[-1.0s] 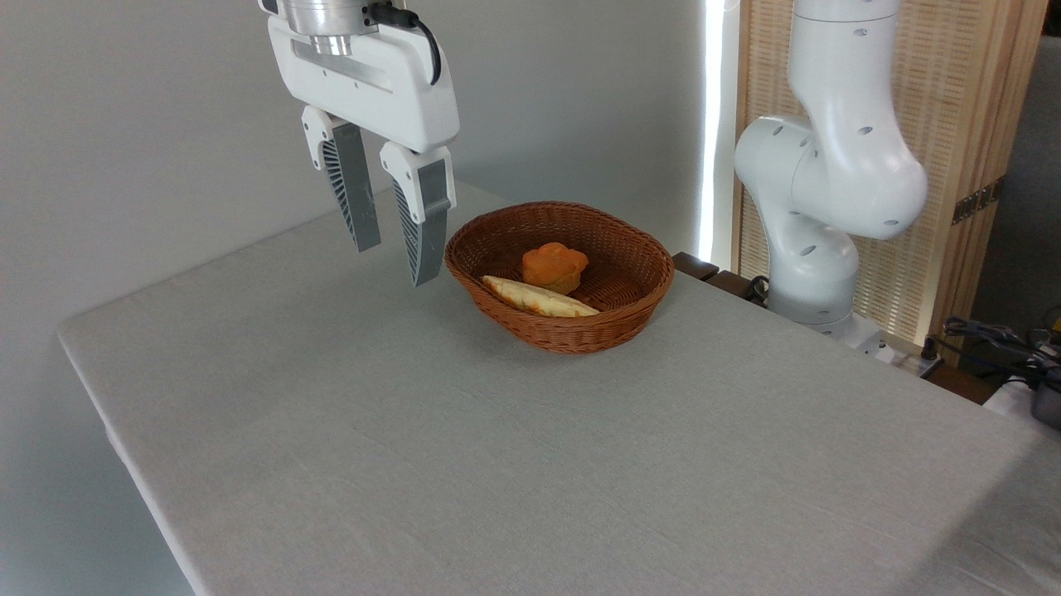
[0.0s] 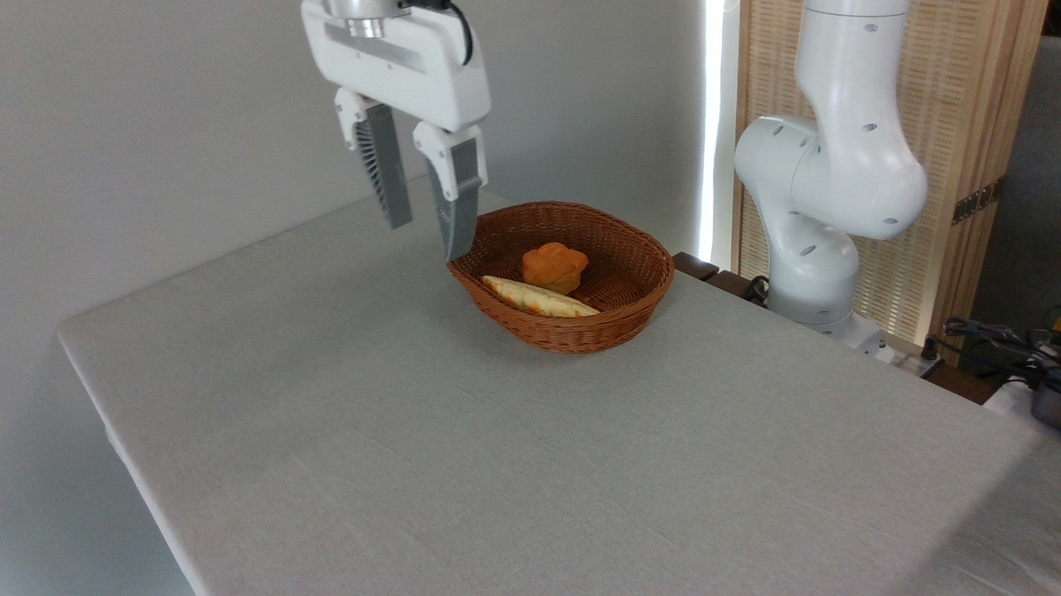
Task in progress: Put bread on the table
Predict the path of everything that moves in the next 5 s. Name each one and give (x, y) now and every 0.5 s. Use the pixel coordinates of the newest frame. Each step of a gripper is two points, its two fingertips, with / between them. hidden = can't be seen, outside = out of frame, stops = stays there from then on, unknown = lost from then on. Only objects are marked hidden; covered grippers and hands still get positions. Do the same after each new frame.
orange muffin-shaped bread: (554, 268) (554, 268) (554, 268) (554, 269) (554, 272) (551, 267) (528, 233) (445, 291) (381, 357) (376, 368) (375, 381)
white gripper with gray fingers: (398, 227)/(454, 263) (497, 203)/(541, 238) (529, 229)/(563, 261) (537, 254)/(566, 283) (539, 262)/(563, 288) (537, 257)/(557, 279) (514, 220)/(535, 239) (431, 274)/(452, 296) (368, 341)/(389, 366) (356, 337)/(384, 370) (357, 301)/(401, 346)

